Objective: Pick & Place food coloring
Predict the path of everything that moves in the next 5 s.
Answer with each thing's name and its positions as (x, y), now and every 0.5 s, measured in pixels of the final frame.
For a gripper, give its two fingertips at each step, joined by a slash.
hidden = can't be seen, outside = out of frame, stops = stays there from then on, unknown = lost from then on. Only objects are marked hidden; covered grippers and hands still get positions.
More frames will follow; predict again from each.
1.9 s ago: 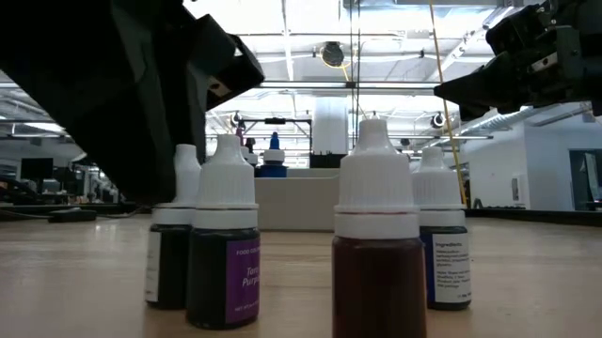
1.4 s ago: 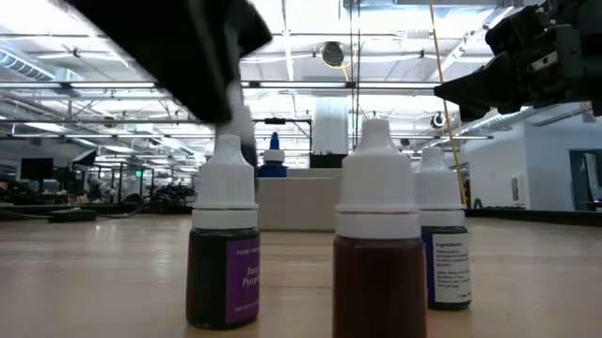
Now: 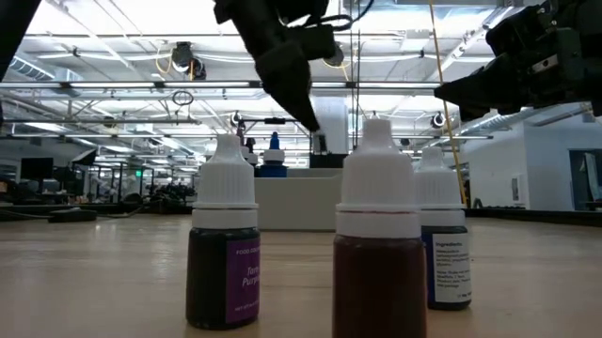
dark food coloring bottle with white label: (319, 141) (322, 172) hidden hidden hidden hidden hidden hidden hidden hidden hidden
robot's left gripper: (321, 134)/(321, 134) (323, 171)/(321, 172) (321, 189)/(319, 190) (318, 191)/(316, 192) (321, 205)/(318, 206) (321, 204)/(317, 207) (325, 130)/(319, 132) (307, 76)/(306, 76) (265, 101)/(264, 101) (207, 98)/(207, 98) (173, 103)/(173, 103)

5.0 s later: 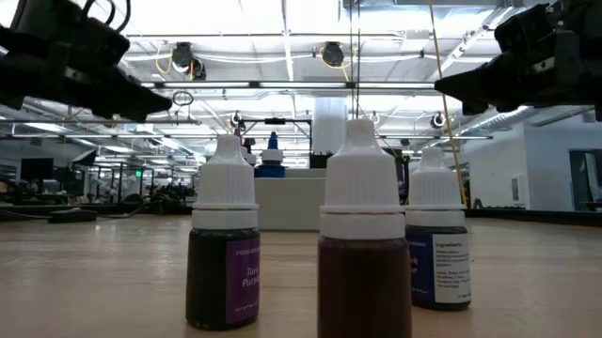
robot's left gripper: (173, 103)/(173, 103) (176, 115)/(175, 114) (179, 114)/(179, 113) (178, 109)/(176, 108) (176, 115)/(175, 114) (176, 117)/(175, 115) (175, 118)/(174, 117) stops
robot's right gripper: (440, 78)/(440, 78) (434, 81)/(434, 81) (385, 46)/(385, 46) (258, 11)/(256, 23) (237, 52)/(235, 87) (245, 169)/(246, 170) (240, 163)/(240, 170) (256, 199)/(252, 199) (238, 189)/(237, 190) (220, 124)/(221, 129) outside

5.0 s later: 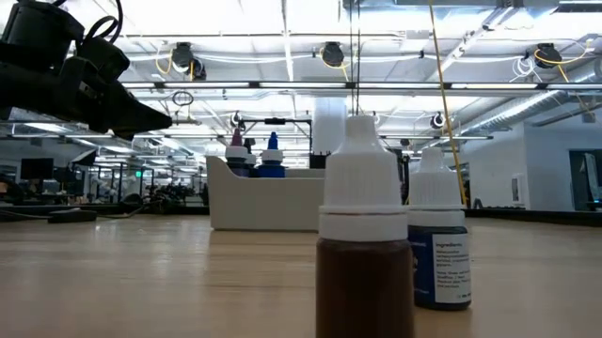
purple food coloring bottle: hidden (302, 62) (334, 125) (316, 149) (302, 173) hidden hidden hidden hidden hidden hidden
robot's left gripper: (174, 122)/(173, 121) (174, 123)/(173, 122) (175, 121)/(174, 120) (176, 117)/(175, 117) (176, 116)/(175, 116) (176, 117)/(175, 116) (176, 117)/(175, 116) (176, 117)/(175, 116) (176, 117)/(175, 116) (176, 117)/(175, 116) (177, 109)/(176, 108)
robot's right gripper: outside (297, 44)/(297, 48) (329, 105)/(330, 106) (310, 112)/(310, 113) (299, 153)/(300, 153) (296, 164)/(296, 164) (296, 169)/(297, 169) (294, 181)/(295, 181) (292, 180)/(294, 179) (306, 117)/(307, 118) outside/(371, 6)

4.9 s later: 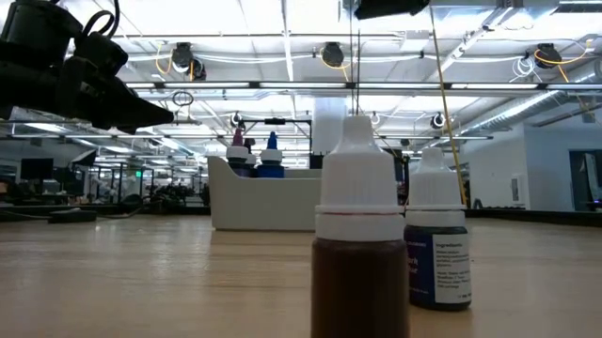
robot's right gripper: (361, 6)/(359, 12) outside/(376, 14) (420, 37)/(390, 52) (437, 130)/(401, 133) (443, 130)/(406, 135) (440, 144)/(407, 149) (438, 144)/(405, 149) (426, 147)/(397, 151) (442, 157)/(407, 160) (433, 161)/(401, 164) (428, 166)/(395, 170)

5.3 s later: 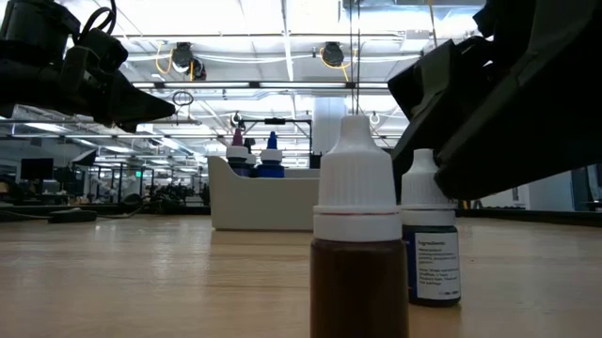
dark blue food coloring bottle: (429, 230) (438, 223) (446, 217) (433, 175) (344, 53) (319, 143) (318, 156) (316, 170) (312, 172) hidden hidden
robot's right gripper: (422, 166)/(391, 170) (411, 167)/(383, 171) (407, 173)/(397, 174) (428, 124)/(419, 126) (334, 12)/(334, 14) (317, 137)/(317, 137) (310, 144)/(311, 144) (323, 163)/(324, 163) (308, 147)/(309, 146) (311, 171)/(311, 170) (308, 169)/(309, 168)

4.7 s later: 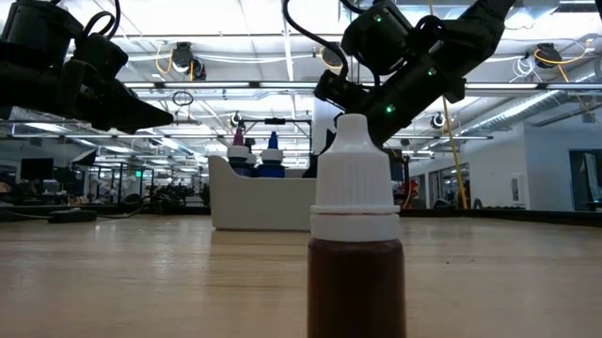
robot's right gripper: (311, 171)/(311, 170) (306, 166)/(307, 165) (309, 169)/(310, 168) (296, 145)/(297, 145) (299, 152)/(300, 152) (300, 172)/(301, 171) (299, 170)/(300, 170) (300, 172)/(302, 172) (303, 176)/(305, 175) (301, 170)/(304, 169) (348, 42)/(348, 44)

